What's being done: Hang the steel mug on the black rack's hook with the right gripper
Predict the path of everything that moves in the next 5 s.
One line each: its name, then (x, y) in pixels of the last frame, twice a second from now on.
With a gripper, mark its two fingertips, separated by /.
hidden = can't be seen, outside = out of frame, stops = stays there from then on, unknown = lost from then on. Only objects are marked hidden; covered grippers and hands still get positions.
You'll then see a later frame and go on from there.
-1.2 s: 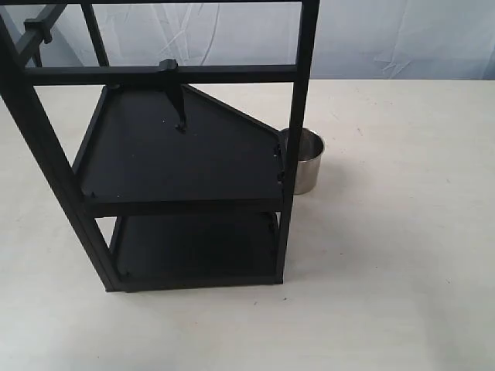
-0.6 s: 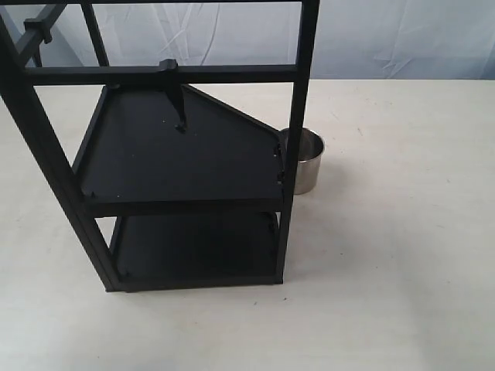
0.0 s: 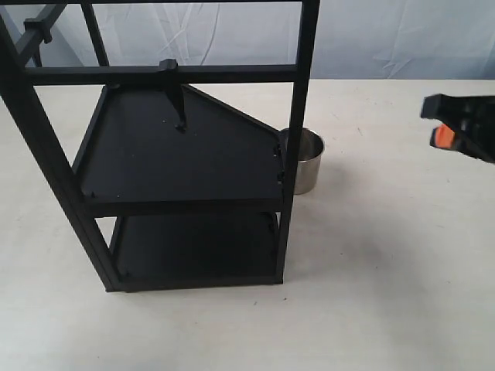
steel mug: (299, 160) (299, 160) (299, 160) (342, 182) (289, 192) (236, 202) (195, 201) (199, 166) (197, 176) (199, 183) (204, 181)
robot's right gripper: (440, 140)/(441, 140) (322, 104)/(356, 105) (311, 146)/(342, 147) (365, 177)/(368, 177) (399, 214)/(402, 215) (283, 232)/(286, 235) (219, 225)/(221, 228) (227, 198)/(229, 202) (224, 205)/(226, 208) (227, 220)/(229, 224) (235, 217)/(237, 221)

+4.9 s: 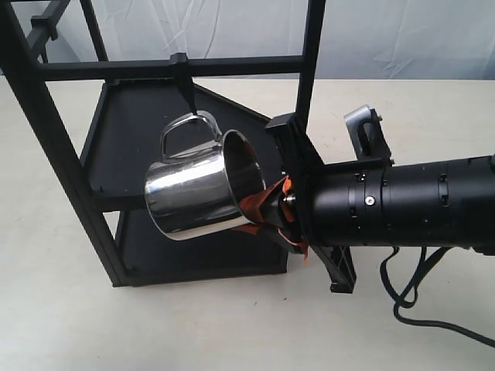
steel mug: (204, 182) (205, 177) (199, 177) stops
robot's right gripper: (235, 218)/(236, 221) (229, 203)/(254, 245) (243, 179)/(269, 221) (268, 160)/(289, 187) (314, 154)/(314, 154) (388, 121)/(389, 121) outside outside outside outside outside

